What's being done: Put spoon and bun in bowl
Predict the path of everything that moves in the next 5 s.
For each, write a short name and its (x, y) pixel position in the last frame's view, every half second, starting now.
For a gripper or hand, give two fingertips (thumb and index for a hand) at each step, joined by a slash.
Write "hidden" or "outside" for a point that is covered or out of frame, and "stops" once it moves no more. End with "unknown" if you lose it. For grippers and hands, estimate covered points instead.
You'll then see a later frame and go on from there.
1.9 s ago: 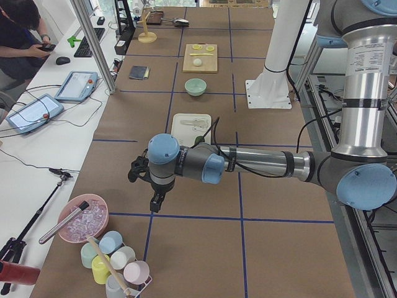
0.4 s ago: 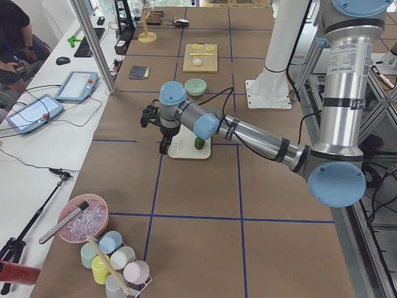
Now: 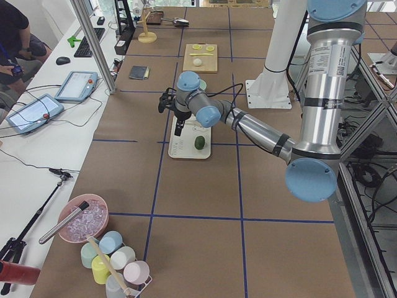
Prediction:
white spoon: (193, 122) (193, 122) (193, 122) (193, 122) (193, 122) (192, 122) (191, 118) (189, 105) (186, 91) (188, 88) (191, 85)
human hand on the left: (16, 67)/(19, 73) (17, 69)/(20, 75) (18, 71)/(21, 78) (19, 73)/(22, 79) (18, 68)/(21, 75) (18, 57)/(24, 63) (20, 48)/(28, 53) (27, 48)/(32, 52) (33, 48)/(37, 50) (46, 46)/(50, 48) (59, 43)/(63, 45)
human hand on the right: (23, 54)/(28, 59) (22, 53)/(27, 58) (22, 53)/(25, 58) (21, 52)/(24, 57) (17, 48)/(21, 52) (23, 47)/(26, 51) (28, 46)/(31, 50) (31, 44)/(34, 48) (33, 41)/(37, 45) (46, 42)/(50, 44) (59, 42)/(63, 42)
robot's left gripper: (180, 132)/(184, 117) (186, 120)/(189, 108) (191, 125)/(193, 114) (193, 127)/(195, 117) (193, 126)/(195, 120) (193, 125)/(194, 122) (190, 122)/(191, 119) (187, 110)/(188, 107) (188, 95)/(188, 92) (188, 87)/(188, 84) (194, 86)/(194, 83)
robot's right gripper: (193, 6)/(193, 1) (190, 6)/(191, 2) (190, 6)/(191, 2) (191, 6)/(191, 2) (190, 6)/(191, 2) (190, 6)/(191, 2) (190, 7)/(190, 3) (188, 15)/(189, 10) (189, 26)/(190, 22) (191, 34)/(192, 30) (192, 37)/(194, 33)

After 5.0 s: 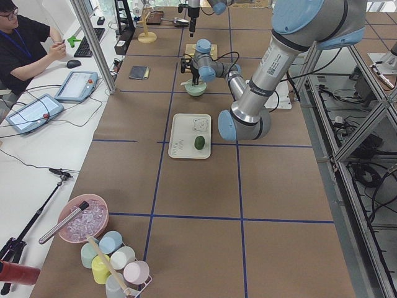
round white bun: hidden hidden hidden hidden hidden hidden hidden (195, 57) (196, 61) (197, 70) (197, 76)
robot's left gripper: (194, 86)/(194, 83) (192, 87)/(192, 77) (177, 88)/(179, 76) (165, 94)/(169, 82) (160, 96)/(165, 84) (160, 96)/(164, 84) (160, 98)/(164, 86) (145, 109)/(153, 98) (136, 127)/(148, 116) (135, 132)/(147, 121) (133, 136)/(145, 125)
robot's right gripper: (192, 38)/(194, 33) (193, 41)/(194, 36) (197, 51)/(198, 45) (199, 62)/(200, 55) (199, 64)/(199, 56) (198, 65)/(199, 58) (197, 61)/(198, 60) (195, 56)/(195, 55) (196, 65)/(196, 64) (197, 80)/(197, 79) (197, 85)/(197, 82)

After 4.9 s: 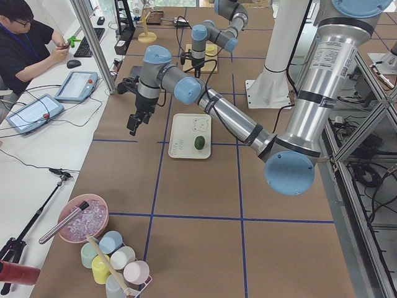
round white bun: (197, 76) hidden hidden hidden hidden (197, 86) stops
robot's left gripper: (133, 135)/(145, 124) (133, 138)/(146, 127) (134, 140)/(146, 129) (133, 155)/(146, 142) (149, 189)/(160, 171) (162, 203)/(171, 182) (165, 205)/(173, 184) (169, 210)/(177, 189) (170, 211)/(178, 190) (172, 216)/(179, 194) (175, 218)/(181, 196)
robot's right gripper: (197, 84)/(197, 83) (196, 86)/(196, 78) (192, 81)/(193, 72) (190, 52)/(190, 45) (187, 25)/(186, 18) (192, 10)/(191, 4) (195, 6)/(194, 1) (195, 7)/(195, 3) (196, 5)/(196, 1) stops

